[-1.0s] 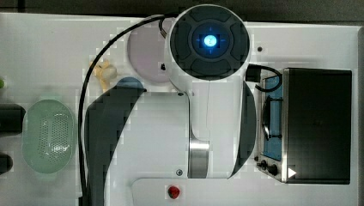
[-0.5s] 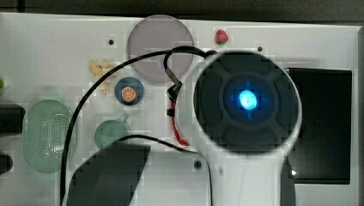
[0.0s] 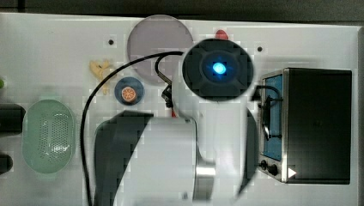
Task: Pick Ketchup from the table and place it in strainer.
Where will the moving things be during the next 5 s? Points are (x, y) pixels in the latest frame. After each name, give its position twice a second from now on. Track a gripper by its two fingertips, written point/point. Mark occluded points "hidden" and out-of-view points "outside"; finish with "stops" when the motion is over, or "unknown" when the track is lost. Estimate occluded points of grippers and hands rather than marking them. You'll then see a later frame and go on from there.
red ketchup bottle: (182, 118) (182, 118) hidden hidden hidden (183, 117) (182, 104) (119, 98) (50, 133) (52, 138) hidden
gripper: (207, 127)/(177, 105) (204, 130)/(175, 123) (199, 116)/(172, 117) (196, 118)/(172, 120) (190, 122)/(172, 125) (192, 121)/(176, 123) (195, 108)/(173, 110) (126, 109)/(100, 110) (53, 143)/(29, 143) (50, 150)/(20, 146) (76, 144)/(47, 134)

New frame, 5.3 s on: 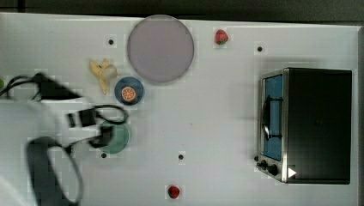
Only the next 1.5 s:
gripper: (105, 129)/(74, 110) (208, 123)/(187, 88) (220, 140)/(201, 105) (202, 138)/(181, 105)

